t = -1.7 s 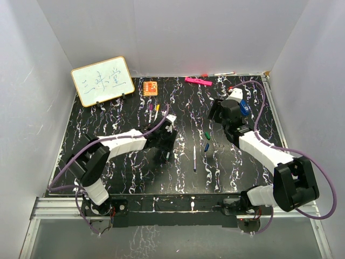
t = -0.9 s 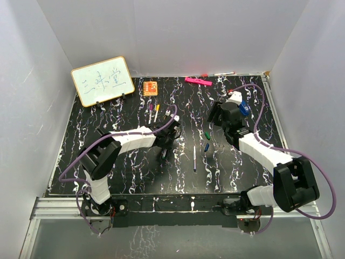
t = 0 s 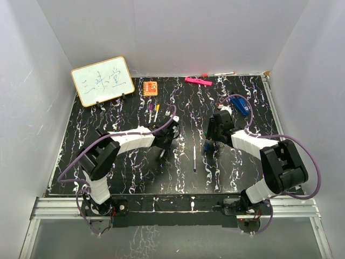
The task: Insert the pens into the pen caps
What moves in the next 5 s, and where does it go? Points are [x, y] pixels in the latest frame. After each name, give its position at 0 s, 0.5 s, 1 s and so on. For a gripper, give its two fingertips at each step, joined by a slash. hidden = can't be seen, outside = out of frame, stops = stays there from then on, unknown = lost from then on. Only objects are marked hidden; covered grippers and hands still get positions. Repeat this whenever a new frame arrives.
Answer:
white pen with green tip: [165, 147] [164, 149] [162, 151] [165, 147] [167, 144] [171, 140] [185, 133] [189, 133] stops
green pen cap: [207, 135] hidden hidden hidden hidden [202, 108] [198, 111] [197, 109] [196, 110] stops
robot's left gripper: [167, 147]/[167, 147] [165, 149]/[166, 149] [163, 149]/[163, 149] [161, 148]/[161, 148] [164, 142]/[164, 142] [172, 138]/[172, 138] [186, 133]/[186, 133] [189, 132]/[189, 132] stops
robot's right gripper: [208, 135]/[214, 136] [205, 135]/[211, 135] [204, 135]/[207, 135] [200, 133]/[201, 133] [199, 126]/[200, 126] [202, 109]/[203, 110] [197, 112]/[198, 112] stops

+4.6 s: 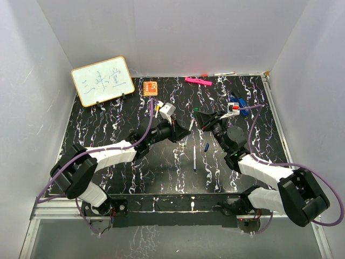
white pen with green tip: [189, 133] [189, 132] [188, 132] [188, 131] [186, 130] [185, 129] [179, 128] [169, 125] [165, 119] [165, 116] [164, 116]
green pen cap: [196, 111] [194, 112] [193, 113] [191, 113] [189, 113] [186, 112] [180, 113] [170, 115] hidden hidden hidden
robot's left gripper: [190, 131]/[190, 131] [190, 131]/[190, 131] [190, 130]/[190, 130] [189, 126]/[189, 126] [187, 126]/[187, 126] [185, 125]/[185, 125] [180, 122]/[180, 122] [169, 121]/[169, 121] [167, 117]/[167, 117] [165, 115]/[167, 115] [162, 113]/[166, 113]
robot's right gripper: [196, 111]/[196, 111] [195, 111]/[196, 111] [193, 114]/[194, 114] [191, 115]/[192, 115] [188, 117]/[189, 117] [186, 116]/[187, 116] [183, 111]/[185, 111] [195, 95]/[213, 96] [199, 93]/[217, 95] [197, 96]/[215, 98] [202, 97]/[219, 101]

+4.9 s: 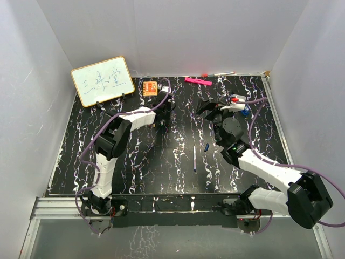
white pen with blue tip: [195, 159] [195, 159] [195, 159] [194, 158] [192, 158] [190, 157] [185, 155] [181, 153] [173, 149] [165, 145] [165, 144]
robot's left gripper: [163, 114]/[166, 114] [166, 110]/[170, 111] [180, 144]/[188, 148] [184, 151]/[194, 157] [188, 152]/[198, 159] [184, 153]/[191, 157] [181, 154]/[184, 155] [181, 154]/[181, 154] [173, 153]/[173, 153] [167, 145]/[167, 145] [165, 144]/[165, 144]
robot's right gripper: [200, 97]/[218, 100] [210, 100]/[223, 105] [213, 115]/[225, 120] [217, 121]/[228, 126] [218, 124]/[229, 129] [219, 123]/[229, 128] [219, 124]/[228, 129] [218, 126]/[225, 130] [210, 138]/[217, 141] [204, 143]/[211, 145] [204, 144]/[209, 146]

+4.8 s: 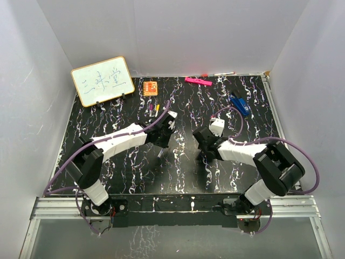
white pen with blue tip: [165, 145] [164, 143] [166, 144] [181, 140] [193, 138] stops
robot's left gripper: [165, 145]/[165, 145] [164, 143]/[164, 143] [167, 143]/[167, 143] [184, 139]/[184, 139] [196, 136]/[196, 136] [198, 137]/[198, 138] [198, 138]/[198, 138] [199, 138]/[199, 138] [198, 137]/[198, 137] [198, 137]/[198, 137] [195, 138]/[195, 138]
robot's right gripper: [204, 144]/[210, 146] [206, 145]/[207, 145] [207, 132]/[207, 132] [213, 118]/[213, 118] [207, 115]/[207, 115] [208, 116]/[208, 116] [208, 115]/[208, 115] [207, 115]/[207, 115] [206, 116]/[206, 116] [205, 115]/[206, 115] [206, 107]/[206, 108]

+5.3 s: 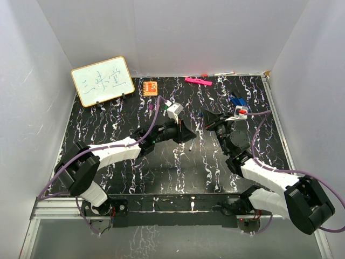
blue pen cap: [201, 114] [200, 115] [200, 116] [199, 116] [199, 117] [198, 117] [197, 118] [197, 118] [197, 118] [196, 121] [195, 123]
robot's right gripper: [204, 109]/[204, 109] [203, 109]/[203, 109] [203, 110]/[203, 110] [202, 110]/[202, 110] [201, 110]/[201, 110] [200, 111]/[200, 111] [200, 111]/[200, 111] [200, 111]/[200, 111] [199, 111]/[200, 111] [198, 116]/[198, 116] [196, 119]/[197, 119]

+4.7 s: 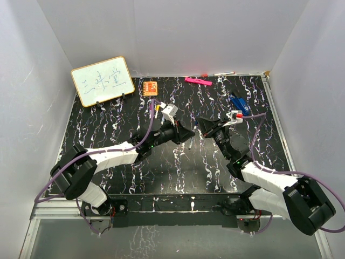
white pen with blue tip: [192, 135] [192, 135] [190, 134] [188, 133] [187, 132] [184, 128] [179, 123] [176, 121] [173, 117] stops
blue pen cap: [196, 122] [194, 123] [191, 123] [189, 123] [188, 122] [185, 117] [180, 111] [178, 111] [176, 109] hidden [176, 109]
robot's left gripper: [194, 132]/[194, 132] [193, 132]/[193, 132] [189, 130]/[190, 130] [188, 129]/[188, 129] [186, 128]/[186, 128] [186, 128]/[186, 128] [180, 120]/[180, 120] [181, 116]/[181, 116] [173, 116]/[174, 116] [170, 115]/[178, 115] [157, 102]/[172, 101]
robot's right gripper: [198, 118]/[198, 118] [196, 119]/[196, 119] [191, 119]/[192, 119] [190, 119]/[190, 119] [188, 119]/[189, 119] [188, 118]/[189, 118] [181, 109]/[191, 108] [205, 104]/[217, 106] [209, 113]/[222, 116] [209, 114]/[224, 119] [242, 109]/[255, 120]

